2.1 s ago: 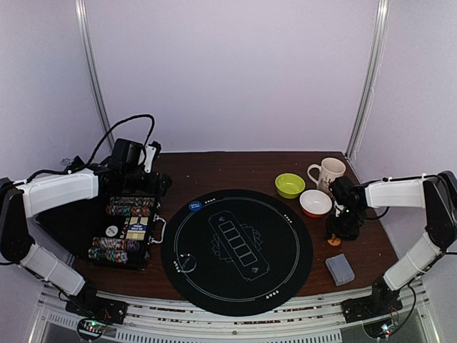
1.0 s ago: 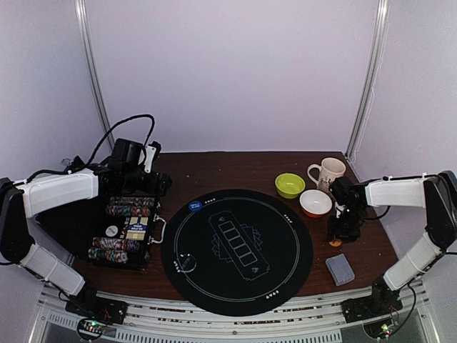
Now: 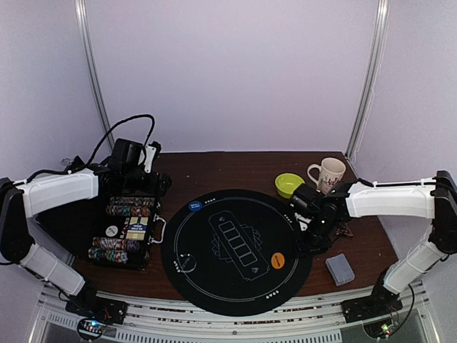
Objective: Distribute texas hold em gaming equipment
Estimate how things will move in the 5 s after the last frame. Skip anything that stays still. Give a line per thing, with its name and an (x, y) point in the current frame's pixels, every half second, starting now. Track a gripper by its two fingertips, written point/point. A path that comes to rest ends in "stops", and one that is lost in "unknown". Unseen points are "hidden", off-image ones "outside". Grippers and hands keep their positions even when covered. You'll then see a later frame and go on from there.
orange big blind button: (278, 261) (265, 265) (264, 268) (272, 273) (287, 275) stops
robot's left gripper: (147, 175)/(171, 183) (147, 175)/(170, 183) (146, 175)/(170, 183) (146, 175)/(170, 182) (146, 175)/(170, 182) (145, 175)/(169, 183) (134, 187)/(158, 192) (106, 234)/(130, 234) (108, 252)/(125, 252) stops
robot's right gripper: (293, 257)/(306, 255) (272, 260)/(284, 257) (249, 265)/(263, 258) (263, 272)/(275, 265) (281, 279)/(293, 271) (274, 237)/(289, 233) (276, 208)/(297, 202) (269, 212)/(288, 201) (269, 216)/(287, 204) stops

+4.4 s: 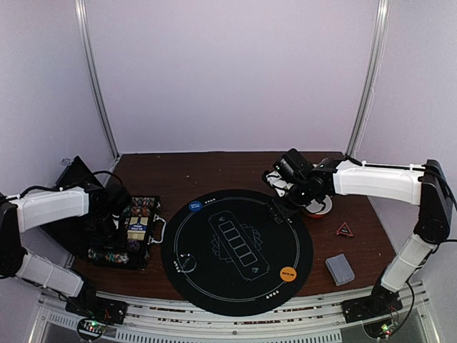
stack of poker chips: (121, 257) (121, 257) (122, 257) (123, 257) (122, 257) (121, 257) (123, 249) (128, 225) (135, 203) (158, 193) (185, 192)
robot's left gripper: (108, 253)/(124, 254) (110, 253)/(125, 253) (114, 252)/(130, 253) (120, 253)/(138, 254) (116, 253)/(137, 256) (111, 254)/(128, 258) (115, 257)/(130, 260) (119, 248)/(129, 249) (131, 205)/(141, 204) (156, 201)/(165, 198) (190, 195)/(197, 192)
robot's right gripper: (269, 216)/(287, 204) (270, 216)/(288, 204) (270, 216)/(289, 204) (270, 217)/(288, 205) (270, 217)/(288, 205) (270, 218)/(288, 206) (270, 219)/(288, 207) (271, 217)/(289, 204) (267, 199)/(286, 187) (256, 184)/(277, 173) (217, 172)/(236, 161)

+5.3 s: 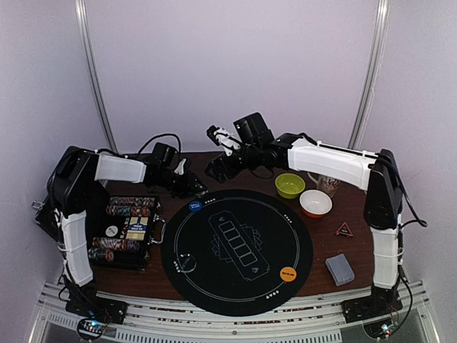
stack of poker chips: (201, 192) (209, 192) (211, 192) (211, 194) stops
robot's left gripper: (201, 193)/(207, 189) (210, 194)/(215, 190) (211, 192)/(216, 188) (211, 196)/(215, 192) (214, 196)/(218, 192) (214, 197)/(218, 193) (214, 197)/(218, 192) (214, 197)/(218, 192) stops
robot's right gripper: (208, 171)/(225, 159) (216, 189)/(227, 179) (206, 194)/(215, 185) (213, 208)/(221, 197) (209, 189)/(217, 177) (212, 201)/(220, 189) (210, 196)/(219, 184) (214, 196)/(224, 188) (219, 182)/(229, 184) (221, 184)/(230, 190) (220, 189)/(232, 191)

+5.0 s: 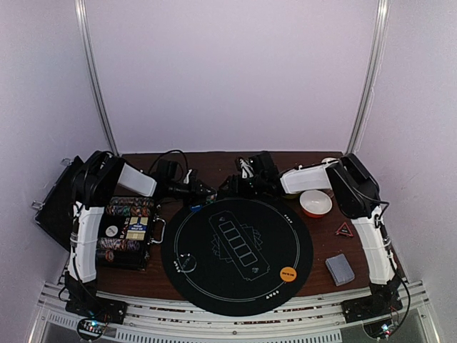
robot's left gripper: (211, 199)/(214, 194) (210, 202)/(213, 197) (210, 203)/(213, 197) (211, 203)/(214, 197) (211, 202)/(213, 197) (211, 200)/(215, 191) (209, 196)/(215, 186) (205, 193)/(212, 184) (189, 189)/(198, 180) (183, 186)/(193, 178) (180, 183)/(191, 176)
robot's right gripper: (220, 189)/(232, 192) (213, 212)/(226, 205) (208, 201)/(222, 192) (207, 205)/(219, 197) (207, 204)/(215, 198) (208, 203)/(215, 198) (209, 203)/(217, 198) (210, 203)/(218, 198) (208, 201)/(216, 196) (204, 203)/(216, 194) (201, 205)/(219, 192)

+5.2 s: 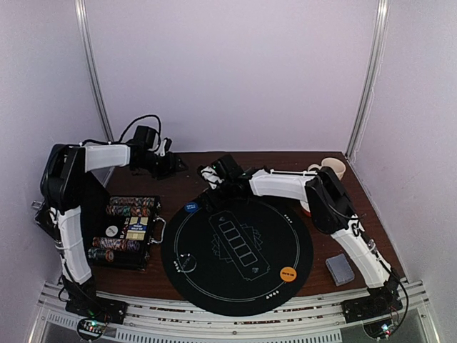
robot's left gripper: (175, 174)/(187, 168) (135, 190)/(150, 187) (110, 230)/(125, 228) (121, 241)/(137, 242) (125, 241)/(138, 242) (124, 240)/(137, 241) (127, 238)/(140, 240) (127, 240)/(141, 242) (131, 239)/(142, 240) (125, 240)/(138, 242) (122, 245)/(136, 247)
robot's right gripper: (201, 203)/(219, 189) (205, 172)/(225, 156) (230, 200)/(248, 181) (235, 208)/(252, 188) (236, 211)/(253, 192) (238, 214)/(255, 194) (237, 215)/(254, 195) (237, 216)/(254, 197) (238, 217)/(254, 198) stops

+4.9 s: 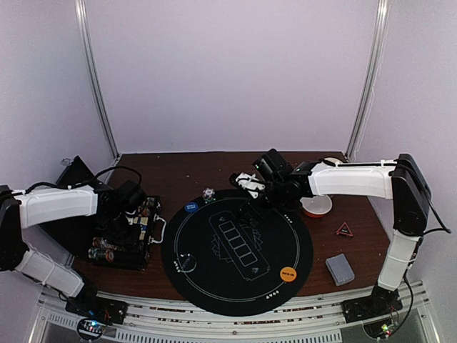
robot's right gripper: (238, 220)/(254, 201) (239, 221)/(255, 201) (239, 226)/(254, 206) (239, 225)/(254, 206) (239, 226)/(254, 207) (239, 227)/(254, 207) (240, 227)/(254, 208) (240, 229)/(255, 209) stops

